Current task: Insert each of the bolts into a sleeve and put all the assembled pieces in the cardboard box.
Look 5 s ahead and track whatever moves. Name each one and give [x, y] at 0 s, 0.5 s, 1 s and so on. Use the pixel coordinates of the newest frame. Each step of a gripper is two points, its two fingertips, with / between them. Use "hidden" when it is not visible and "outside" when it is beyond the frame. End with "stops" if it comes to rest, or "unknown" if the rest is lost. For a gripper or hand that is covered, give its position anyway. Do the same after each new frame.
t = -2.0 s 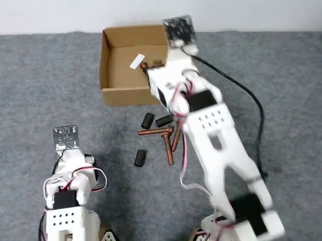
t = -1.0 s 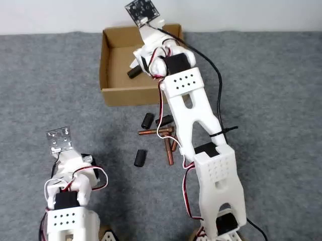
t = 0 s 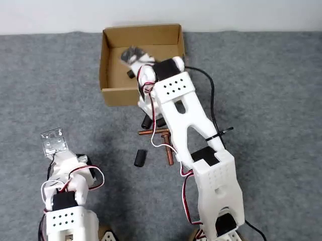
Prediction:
black sleeve: [164, 120] [164, 120] [164, 120] hidden hidden hidden hidden hidden hidden [253, 156] [255, 157]
left gripper: [81, 162]/[86, 161] [81, 162]/[86, 161] [81, 162]/[86, 161] [81, 162]/[86, 161] [81, 162]/[86, 161] [81, 162]/[86, 161] [80, 159]/[84, 158] [101, 150]/[107, 149] [122, 140]/[131, 140] [143, 131]/[154, 131] [157, 141]/[170, 141]
right gripper: [153, 114]/[163, 105] [160, 121]/[167, 110] [163, 126]/[168, 113] [164, 127]/[167, 115] [164, 126]/[167, 116] [159, 114]/[165, 105] [165, 106]/[173, 100] [191, 123]/[201, 121] [217, 139]/[228, 141] [243, 155]/[256, 162] [245, 157]/[257, 164]

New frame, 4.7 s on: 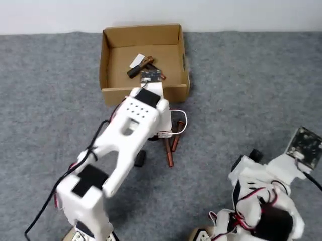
copper bolt: [168, 150] [168, 150] [168, 150] [167, 150] [163, 150] [156, 143] [149, 131] [141, 120] [127, 119] [112, 119] [102, 129]
black sleeve: [255, 157] [255, 157] [255, 157] [255, 157] [255, 157] [254, 157] [250, 158] [243, 158] [221, 152] [199, 145] [160, 150]
left gripper: [150, 137]/[163, 137] [162, 144]/[174, 144] [161, 135]/[176, 136] [161, 140]/[176, 141] [159, 146]/[167, 147] [151, 139]/[159, 139] [143, 123]/[152, 123] [134, 110]/[143, 110] [119, 110]/[128, 110] [104, 111]/[113, 110] [94, 124]/[105, 123]
right gripper: [245, 157]/[257, 164] [245, 157]/[257, 164] [245, 157]/[257, 164] [245, 157]/[257, 164] [245, 157]/[257, 164] [244, 157]/[256, 164] [241, 159]/[254, 165] [234, 159]/[247, 164] [213, 155]/[226, 157] [191, 150]/[205, 150] [155, 157]/[167, 151]

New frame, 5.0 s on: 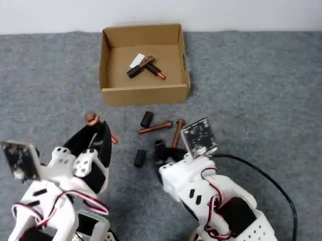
copper bolt: [102, 129] [121, 142] [121, 145] [132, 160] [135, 159] [148, 129] [160, 99] [154, 64] hidden hidden hidden
black sleeve: [160, 150] [135, 163] [134, 162] [134, 163] [136, 159] [148, 129] [160, 98] [155, 62] hidden hidden hidden
left gripper: [94, 124]/[105, 123] [111, 137]/[122, 135] [112, 140]/[122, 138] [118, 150]/[138, 151] [110, 150]/[137, 153] [97, 157]/[114, 159] [83, 164]/[90, 165] [80, 165]/[85, 164] stops
right gripper: [155, 157]/[167, 151] [130, 169]/[141, 160] [127, 168]/[139, 157] [129, 169]/[140, 158] [131, 165]/[142, 155] [143, 135]/[154, 128] [154, 104]/[166, 101] [150, 69]/[161, 65] [146, 72]/[160, 67] [146, 93]/[161, 90] [137, 124]/[151, 123]

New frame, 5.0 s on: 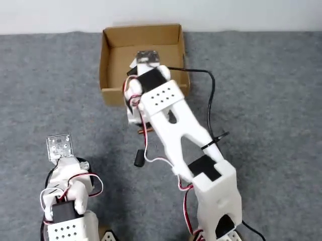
black sleeve: [140, 158] [140, 158] [140, 158] [140, 158] [141, 130] [176, 140] hidden hidden hidden hidden hidden
left gripper: [79, 165]/[84, 164] [79, 165]/[84, 164] [79, 165]/[85, 164] [79, 165]/[85, 164] [79, 165]/[85, 164] [71, 145]/[80, 144] [90, 140]/[101, 140] [111, 126]/[121, 130] [133, 119]/[141, 127] [149, 119]/[156, 128] [157, 121]/[162, 131]
right gripper: [137, 124]/[151, 123] [131, 154]/[146, 155] [133, 159]/[146, 159] [134, 161]/[146, 160] [135, 130]/[147, 129] [170, 139]/[182, 141] [210, 152]/[220, 158] [225, 157]/[234, 165] stops

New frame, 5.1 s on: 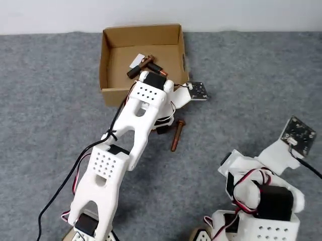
copper bolt: [156, 128] [156, 128] [162, 126] [164, 112] [135, 119] [107, 126] [91, 133] [100, 136] [116, 141] [129, 152] [136, 156]
black sleeve: hidden hidden hidden hidden hidden hidden [207, 156] [185, 157] [150, 168] [147, 169] [144, 172]
left gripper: [158, 122]/[162, 132] [159, 124]/[163, 134] [167, 119]/[170, 128] [164, 105]/[171, 110] [133, 112]/[142, 115] [103, 120]/[113, 120] [83, 127]/[94, 126] [87, 131]/[99, 128] [102, 135]/[115, 132] [117, 143]/[130, 141] [126, 145]/[138, 146]
right gripper: [226, 157]/[236, 166] [226, 157]/[236, 166] [226, 157]/[236, 166] [222, 158]/[232, 165] [213, 157]/[225, 163] [204, 157]/[217, 161] [198, 156]/[212, 159] [177, 158]/[191, 155] [143, 173]/[155, 162] [141, 174]/[152, 163] [138, 179]/[149, 166]

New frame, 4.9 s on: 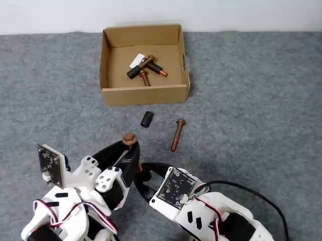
copper bolt: [135, 154] [139, 162] [143, 169] [153, 165] [178, 138] [164, 107] [150, 76] [137, 59] [131, 60] stops
black sleeve: [144, 173] [144, 171] [145, 170] [154, 166] [181, 147] hidden hidden hidden hidden hidden hidden
left gripper: [125, 144]/[137, 143] [127, 153]/[145, 158] [126, 159]/[149, 168] [108, 151]/[129, 157] [78, 147]/[83, 146] [79, 154]/[84, 153] [80, 161]/[85, 160] [80, 165]/[86, 164] stops
right gripper: [137, 179]/[149, 166] [139, 178]/[150, 165] [140, 177]/[152, 163] [148, 171]/[159, 159] [172, 140]/[185, 137] [160, 112]/[174, 108] [149, 83]/[163, 78] [144, 76]/[158, 71] [145, 98]/[160, 95] [140, 115]/[155, 113] [141, 122]/[153, 120]

